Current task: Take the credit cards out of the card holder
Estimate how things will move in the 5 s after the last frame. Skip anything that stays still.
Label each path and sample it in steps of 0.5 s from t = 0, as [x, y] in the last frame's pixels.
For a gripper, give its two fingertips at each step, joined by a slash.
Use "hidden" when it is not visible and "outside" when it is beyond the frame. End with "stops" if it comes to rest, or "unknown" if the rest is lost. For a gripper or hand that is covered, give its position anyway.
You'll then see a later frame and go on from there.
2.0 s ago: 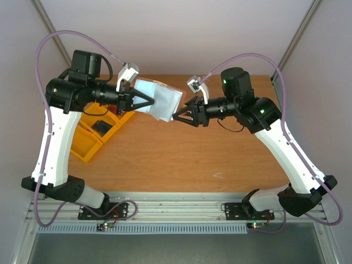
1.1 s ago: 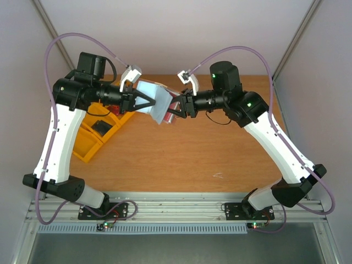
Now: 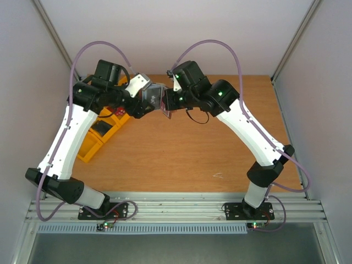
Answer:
brown card holder with clear sleeves: [156, 100] [160, 103] [158, 111] [152, 103] [155, 103] [158, 108] [158, 108] stops
black VIP card: [152, 98] [152, 101] [147, 109] [143, 102] [147, 103] [147, 109] [147, 110] [147, 110] [150, 111] [153, 112] [155, 111]
robot's left gripper: [143, 96]/[153, 108] [142, 97]/[150, 110] [150, 111]/[150, 111] [145, 102]/[146, 102] [150, 105]/[150, 106] [151, 111]/[151, 112] [150, 112]/[150, 113] [150, 111]/[150, 112] stops
robot's right gripper: [162, 99]/[163, 98] [166, 103]/[166, 103] [164, 112]/[165, 112] [177, 102]/[182, 93] [154, 113]/[156, 106] [159, 108]/[160, 103] [156, 109]/[156, 107] [155, 107]/[155, 107] [160, 109]/[160, 109] [161, 112]/[161, 111] [160, 112]/[160, 112]

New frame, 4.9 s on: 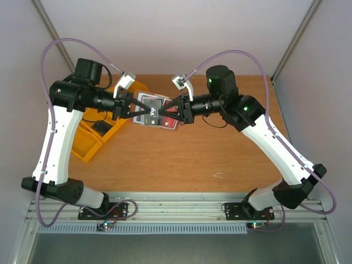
brown card holder with clear sleeves: [156, 110] [161, 112] [169, 120] [187, 142] [186, 143] stops
black VIP card: [152, 112] [172, 106] [189, 100] [193, 93] [193, 90] [193, 86] [173, 86] [152, 87] [137, 87] [129, 87] hidden
red card with black stripe: [146, 109] [152, 111] [162, 119] [182, 140] [180, 141] stops
robot's left gripper: [151, 110]/[151, 110] [154, 111]/[154, 111] [156, 116]/[156, 116] [181, 140]/[181, 139] [170, 135]/[181, 134] [155, 108]/[165, 118] [115, 78]/[127, 103] [131, 93]/[132, 101] [136, 97]/[135, 107] [133, 88]/[133, 88] [105, 88]/[105, 88]
robot's right gripper: [158, 113]/[158, 113] [171, 110]/[171, 110] [193, 101]/[193, 101] [197, 93]/[197, 93] [195, 90]/[195, 90] [198, 85]/[198, 85] [175, 87]/[175, 87] [145, 86]/[145, 86] [142, 88]/[142, 88] [141, 88]/[142, 88] [182, 83]/[200, 81]

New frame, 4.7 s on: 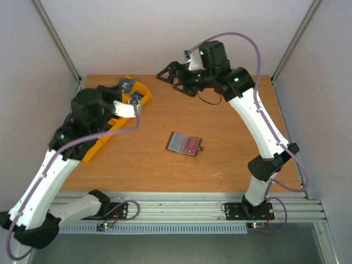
brown card holder with clear sleeves: [184, 144] [184, 144] [184, 144] [184, 144] [184, 144] [184, 144] [184, 144] [183, 143] [178, 136] [173, 130] [168, 125]
black VIP card: [126, 86] hidden hidden hidden [102, 125] [103, 126] [103, 126] hidden hidden hidden [103, 126]
red card with black stripe: [178, 142] [178, 142] [178, 142] [178, 142] [178, 142] [178, 142] [178, 142] [177, 142] [171, 136] [165, 130] [159, 126]
robot's left gripper: [120, 86]/[120, 86] [98, 106]/[98, 106] [93, 109]/[93, 109] [95, 113]/[95, 113] [95, 114]/[99, 122] [98, 105]/[109, 121] [139, 132]/[152, 135] [149, 143]/[162, 142] [151, 143]/[164, 142] [155, 121]/[163, 129] [149, 125]/[151, 140]
robot's right gripper: [156, 81]/[172, 80] [201, 86]/[219, 86] [205, 83]/[223, 84] [203, 83]/[221, 85] [203, 83]/[220, 85] [204, 98]/[220, 98] [194, 137]/[207, 141] [192, 142]/[203, 146] [191, 139]/[191, 139] [190, 115]/[190, 115] [180, 118]/[180, 117]

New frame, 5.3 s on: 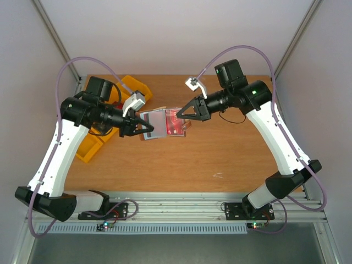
brown card holder with clear sleeves: [163, 123] [160, 124] [156, 124] [156, 124] [159, 129] [161, 132] [156, 127] [150, 122] [150, 123] [152, 125] [154, 124]
red card with black stripe: [153, 124] [150, 125] [147, 126] [147, 126] [149, 130] [151, 133] [147, 129] [143, 124] [142, 126] [145, 128] [148, 128]
robot's left gripper: [153, 125]/[154, 129] [153, 126]/[153, 127] [150, 126]/[150, 127] [150, 126]/[150, 127] [149, 130]/[151, 135] [149, 135]/[149, 136] [127, 121]/[127, 122] [136, 120]/[136, 121] [143, 128]/[143, 128] [144, 130]/[145, 134] [142, 131]/[143, 137]
robot's right gripper: [177, 115]/[177, 115] [172, 116]/[172, 113] [161, 128]/[169, 109] [153, 119]/[156, 113] [161, 121]/[161, 121] [164, 127]/[164, 127] [169, 120]/[176, 106] [145, 127]/[152, 113] [141, 120]/[145, 114] [149, 117]/[149, 117] [153, 117]/[153, 117]

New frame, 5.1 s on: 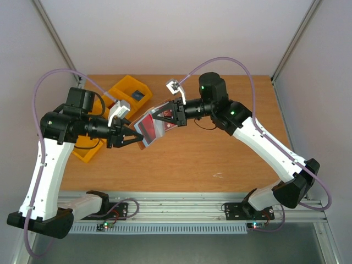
brown card holder with clear sleeves: [155, 124] [155, 124] [154, 125] [149, 125] [130, 122] [142, 122] [148, 123] [149, 125] [150, 127] [151, 127] [153, 125]
robot's left gripper: [142, 132]/[143, 138] [140, 129]/[143, 142] [143, 125]/[146, 136] [136, 127]/[136, 127] [120, 126]/[121, 127] [138, 124]/[138, 124] [143, 129]/[143, 129] [143, 130]/[143, 131] stops
robot's right gripper: [153, 116]/[153, 116] [153, 116]/[153, 116] [152, 117]/[152, 117] [163, 113]/[165, 109] [160, 123]/[163, 118] [147, 124]/[148, 121] [154, 130]/[154, 127] [161, 130]/[160, 124] [155, 132]/[154, 128] [153, 133]/[153, 133] [157, 128]/[157, 128]

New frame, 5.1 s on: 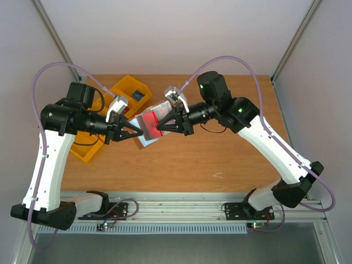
brown card holder with clear sleeves: [153, 124] [153, 125] [154, 128] [156, 136] [163, 144] [172, 152] [175, 156] stops
red card with black stripe: [149, 126] [150, 127] [164, 123] [182, 119] [188, 114] [186, 106] [180, 106] [172, 111] [163, 117] stops
robot's left gripper: [143, 132]/[143, 132] [143, 133]/[143, 133] [143, 137]/[143, 137] [145, 144]/[145, 144] [166, 149]/[166, 150] [165, 153]/[169, 155] [144, 108]/[149, 125] [146, 115]/[146, 136] [151, 115]/[151, 123] [153, 115]/[153, 121] [152, 107]/[152, 107]
robot's right gripper: [157, 128]/[157, 128] [158, 128]/[158, 128] [172, 121]/[172, 121] [189, 119]/[189, 119] [197, 116]/[197, 116] [196, 115]/[196, 115] [186, 88]/[186, 88] [174, 110]/[174, 110] [165, 118]/[165, 118] [165, 117]/[165, 117] [168, 120]/[166, 103]

